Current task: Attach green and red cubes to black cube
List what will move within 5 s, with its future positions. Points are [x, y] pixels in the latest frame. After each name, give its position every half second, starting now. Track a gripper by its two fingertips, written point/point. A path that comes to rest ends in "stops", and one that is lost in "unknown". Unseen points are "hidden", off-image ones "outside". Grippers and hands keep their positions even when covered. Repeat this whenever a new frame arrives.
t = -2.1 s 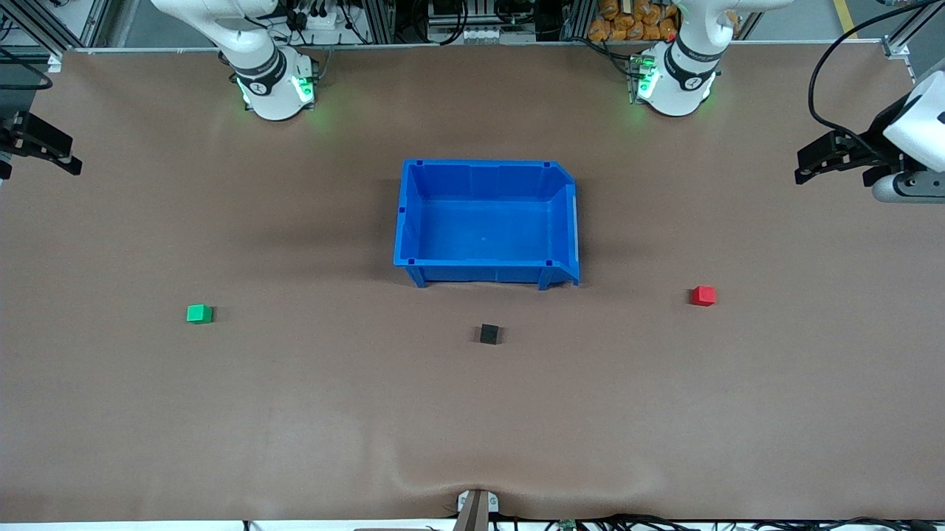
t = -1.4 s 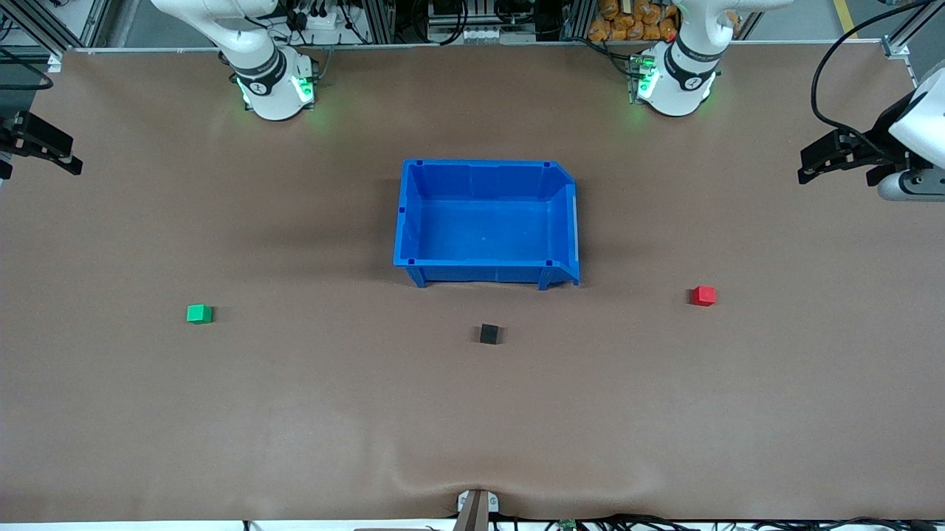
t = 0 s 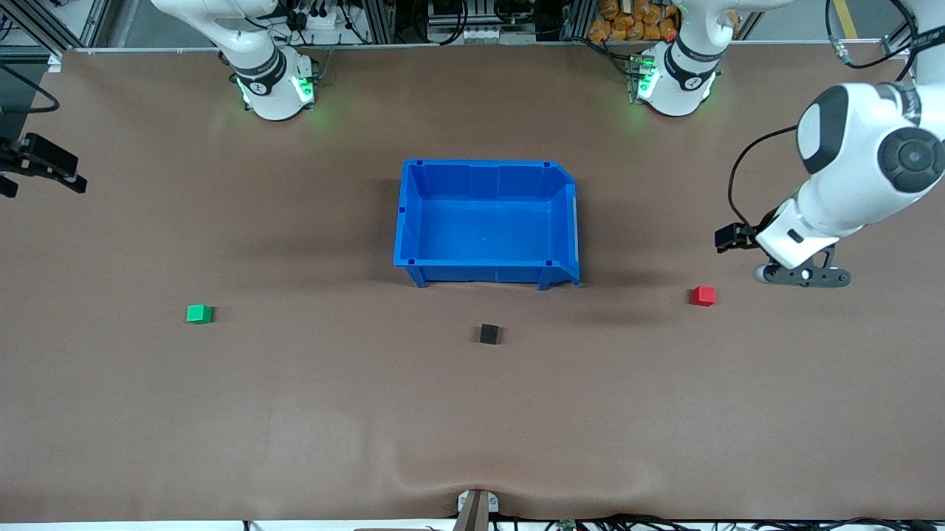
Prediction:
robot's left gripper: [723, 253]/[772, 256] [707, 271]/[753, 274] [691, 282]/[734, 287] [692, 288]/[733, 296] [697, 297]/[737, 303] [691, 301]/[731, 304] [688, 301]/[727, 305] [693, 304]/[716, 306] [696, 306]/[712, 308] [696, 313]/[712, 311] [693, 325]/[709, 319]
robot's right gripper: [20, 192]/[83, 188] [25, 203]/[87, 200] [32, 225]/[90, 224] [45, 237]/[102, 236] [55, 249]/[110, 248] [64, 260]/[118, 258] [77, 276]/[129, 274] [83, 284]/[133, 283] [98, 295]/[146, 294] [111, 302]/[156, 302] [125, 310]/[169, 310]

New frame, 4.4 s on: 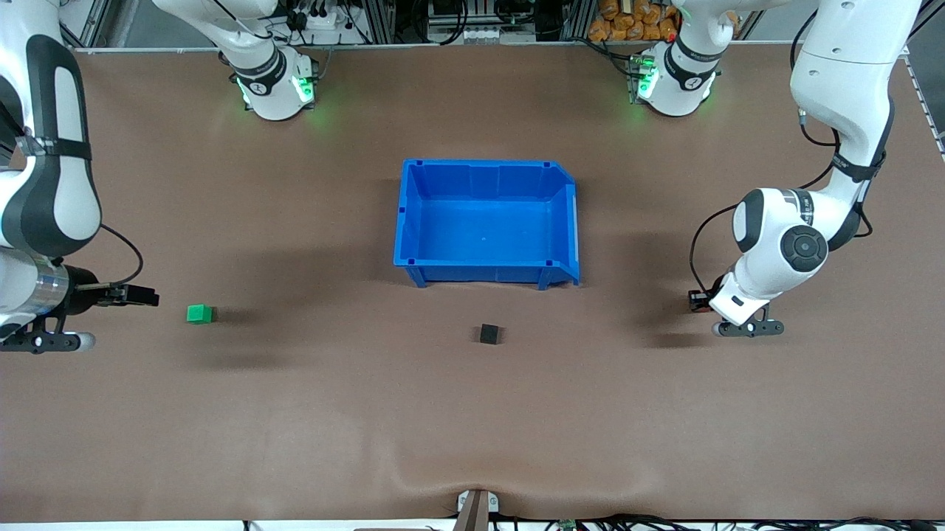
green cube: [199, 314] [199, 314] [199, 314] [199, 314] [199, 314] [199, 314] [199, 314] [202, 314] [200, 320] [215, 319] [237, 324]
red cube: hidden hidden hidden [629, 338] [586, 347] [543, 336] [524, 333] [519, 331] [515, 329] [509, 334] [502, 333]
robot's left gripper: [696, 311]/[713, 310] [693, 323]/[709, 318] [681, 335]/[693, 324] [634, 349]/[640, 333] [592, 354]/[592, 336] [551, 343]/[551, 326] [529, 338]/[531, 321] [523, 335]/[526, 319] [519, 335]/[522, 320] [513, 340]/[516, 324] [506, 341]/[509, 325]
robot's right gripper: [109, 301]/[155, 300] [123, 309]/[167, 310] [138, 311]/[179, 312] [153, 314]/[192, 315] [167, 314]/[204, 316] [176, 311]/[210, 312] [182, 314]/[212, 314] [192, 313]/[206, 313] [190, 318]/[205, 318] [208, 315]/[223, 317] [233, 319]/[248, 323]

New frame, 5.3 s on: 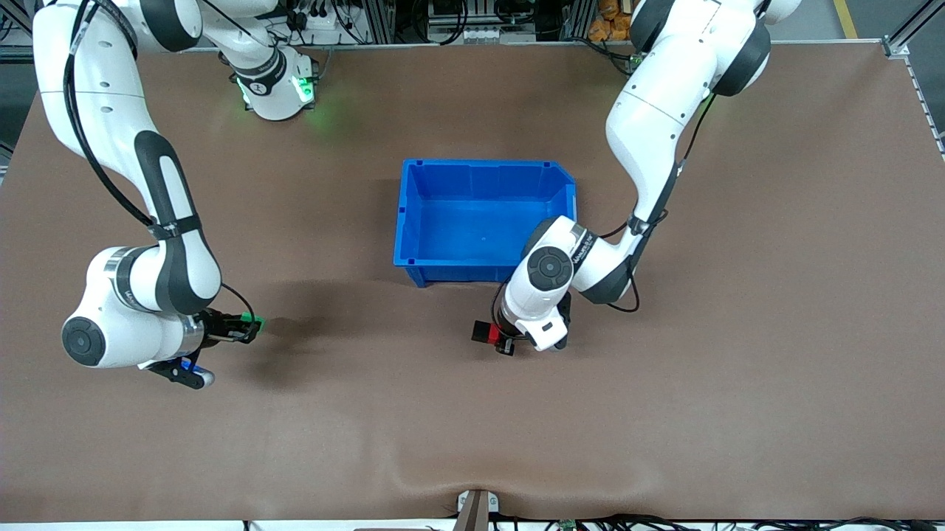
green cube: [251, 326] [286, 321] [318, 322] [350, 328] [384, 339] [409, 343] [432, 339] [448, 336] [456, 335] stops
robot's left gripper: [500, 341]/[503, 326] [494, 337]/[495, 322] [497, 351]/[501, 315] [505, 355]/[516, 316] [575, 371]/[592, 329] [635, 346]/[658, 308] [673, 305]/[703, 272] [729, 282]/[768, 256] [747, 242]/[799, 230] [776, 209]/[836, 209] [800, 183]/[864, 189]
robot's right gripper: [243, 319]/[257, 325] [275, 315]/[288, 324] [313, 312]/[324, 325] [349, 323]/[356, 339] [382, 330]/[384, 347] [413, 337]/[413, 354] [434, 331]/[433, 347] [451, 329]/[450, 345] [456, 324]/[456, 345] [450, 320]/[448, 359] [416, 349]/[413, 389]

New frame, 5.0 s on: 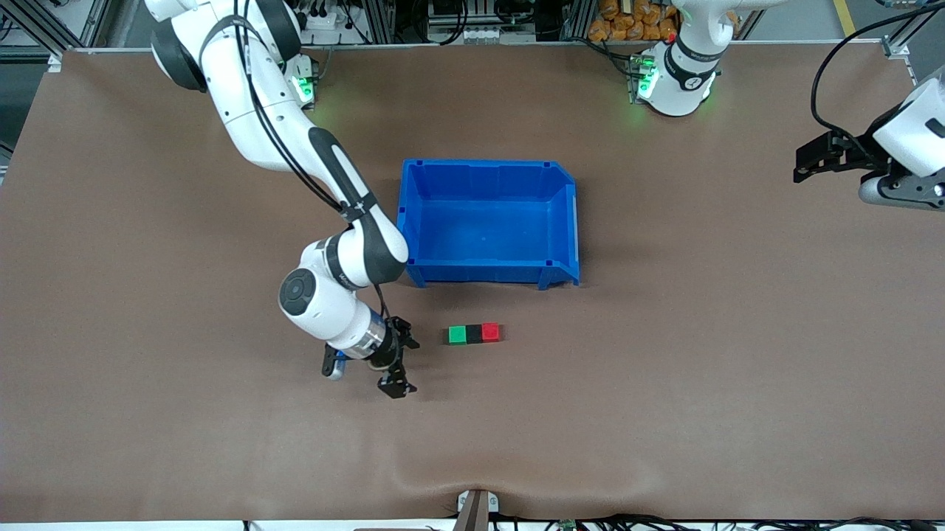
robot's left gripper: [800, 183]/[864, 190] [799, 183]/[864, 188] [798, 198]/[861, 202] [805, 199]/[869, 202] [807, 198]/[871, 201] [822, 202]/[883, 203] [846, 207]/[905, 205] [852, 208]/[912, 205] [864, 198]/[926, 195] stops
robot's right gripper: [417, 348]/[414, 388] [391, 357]/[391, 397] [345, 351]/[354, 391] [282, 339]/[301, 377] [199, 311]/[227, 343] [139, 267]/[175, 292] [90, 219]/[136, 238] [60, 181]/[112, 193] [66, 166]/[124, 172] [51, 164]/[110, 165] [51, 168]/[110, 169]

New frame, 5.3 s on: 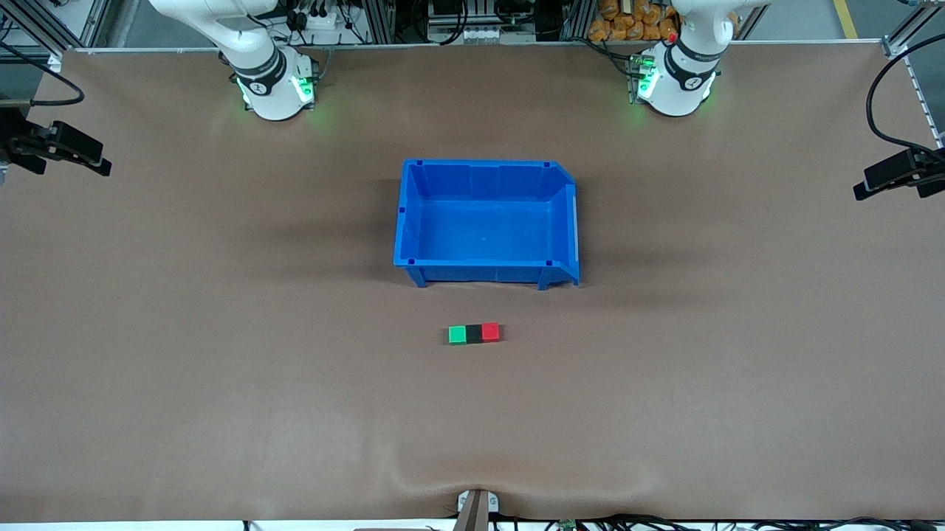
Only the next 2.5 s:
robot's left gripper: [863, 199]/[924, 196] [862, 199]/[923, 196] [853, 199]/[914, 196] [826, 196]/[888, 197] stops

